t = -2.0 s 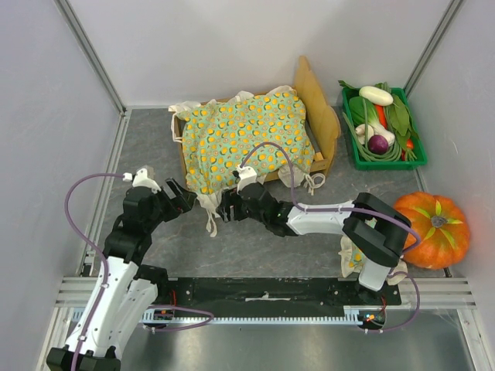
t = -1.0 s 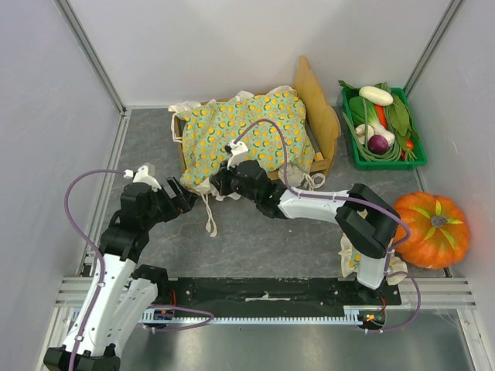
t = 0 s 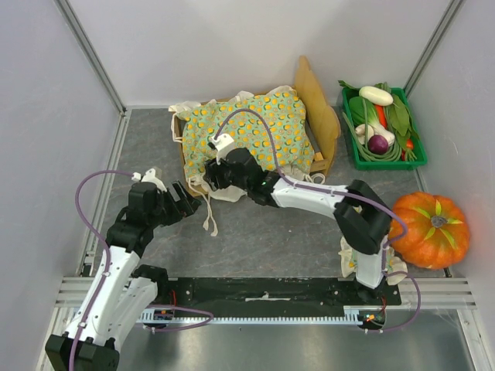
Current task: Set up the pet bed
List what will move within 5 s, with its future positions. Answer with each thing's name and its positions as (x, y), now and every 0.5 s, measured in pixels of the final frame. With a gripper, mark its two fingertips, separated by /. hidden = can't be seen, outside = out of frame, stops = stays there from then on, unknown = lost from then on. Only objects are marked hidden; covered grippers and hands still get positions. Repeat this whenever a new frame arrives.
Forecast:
robot's right gripper: (205, 177)/(216, 169) (236, 194)/(253, 187) (242, 183)/(247, 181) (244, 165)/(244, 165) (242, 165)/(248, 164) (239, 171)/(256, 165) (233, 195)/(247, 188) (231, 189)/(232, 189) (230, 166)/(230, 166) (229, 172)/(232, 170) (223, 182)/(236, 173)

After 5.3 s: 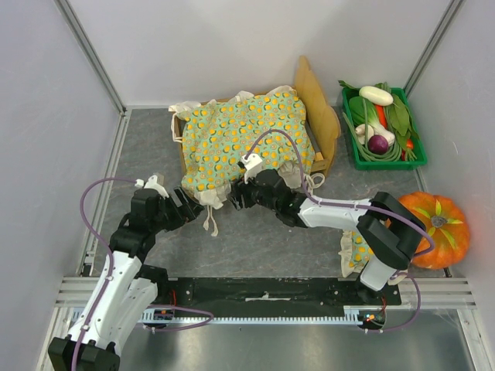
robot's right gripper: (227, 195)/(240, 187) (226, 188)/(230, 186) (227, 170)/(227, 170) (226, 166)/(226, 166) (222, 178)/(236, 172) (230, 194)/(244, 186) (212, 197)/(224, 191) (211, 180)/(211, 180) (212, 169)/(212, 169) (212, 176)/(218, 172) (213, 187)/(226, 177)

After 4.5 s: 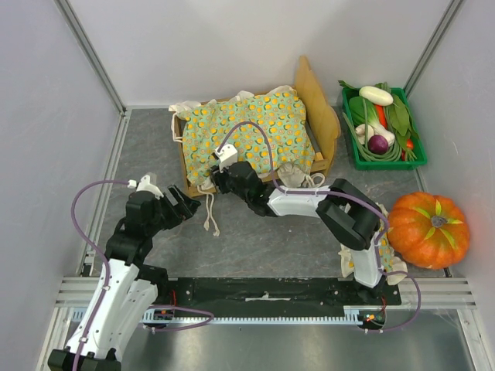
robot's left gripper: (181, 212)/(198, 203) (181, 214)/(199, 204) (179, 215)/(195, 205) (161, 213)/(181, 199) (158, 213)/(179, 198) (161, 216)/(182, 202) (167, 218)/(187, 204) (182, 226)/(199, 213) (172, 215)/(190, 200) (169, 217)/(188, 202) (166, 219)/(185, 204)
robot's right gripper: (211, 178)/(219, 172) (213, 188)/(227, 178) (220, 210)/(228, 204) (199, 222)/(206, 218) (199, 221)/(206, 219) (210, 226)/(210, 226) (213, 249)/(213, 249) (212, 241)/(217, 236) (207, 229)/(214, 225) stops

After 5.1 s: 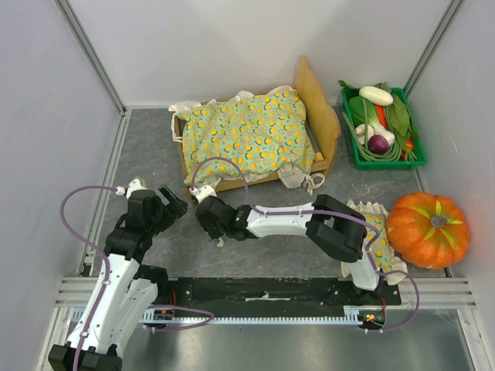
robot's left gripper: (165, 219)/(184, 204) (165, 219)/(184, 203) (165, 219)/(184, 204) (184, 227)/(199, 212) (199, 232)/(208, 220) (205, 236)/(212, 226) (211, 236)/(214, 231) (214, 232)/(214, 232) (211, 232)/(211, 232) (206, 230)/(206, 230) (205, 230)/(205, 230)
robot's right gripper: (207, 230)/(214, 225) (206, 230)/(212, 226) (211, 228)/(211, 228) (212, 240)/(212, 240) (214, 241)/(214, 241) (212, 239)/(212, 239) (212, 238)/(212, 238) (212, 238)/(212, 238) (224, 226)/(231, 222) (220, 238)/(226, 233) (222, 228)/(222, 228)

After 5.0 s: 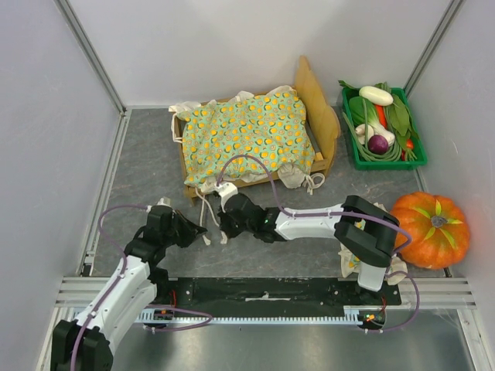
robot's right gripper: (221, 226)/(221, 226) (186, 198)/(186, 198) (192, 202)/(192, 202) (221, 209)/(221, 209) (185, 196)/(185, 196) (191, 214)/(201, 206) (198, 199)/(206, 194) (196, 202)/(205, 198) (195, 203)/(203, 199) (199, 196)/(199, 196) (207, 202)/(207, 202)

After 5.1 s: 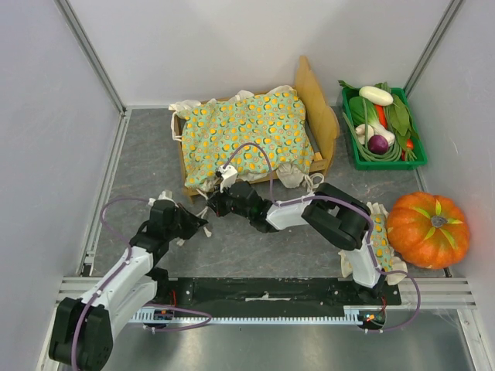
robot's left gripper: (206, 222)/(206, 222) (198, 213)/(198, 213) (199, 203)/(199, 203) (200, 198)/(200, 198) (201, 198)/(201, 198) (206, 200)/(206, 200) (209, 204)/(209, 204) (210, 206)/(210, 206) (210, 206)/(210, 206) (211, 206)/(211, 206) (205, 209)/(208, 205)
robot's right gripper: (207, 202)/(207, 202) (207, 203)/(207, 203) (208, 208)/(208, 208) (206, 211)/(206, 211) (206, 214)/(206, 214) (199, 209)/(199, 209) (203, 215)/(209, 208) (210, 213)/(217, 205) (213, 219)/(220, 212) (211, 215)/(211, 215) (214, 216)/(214, 216)

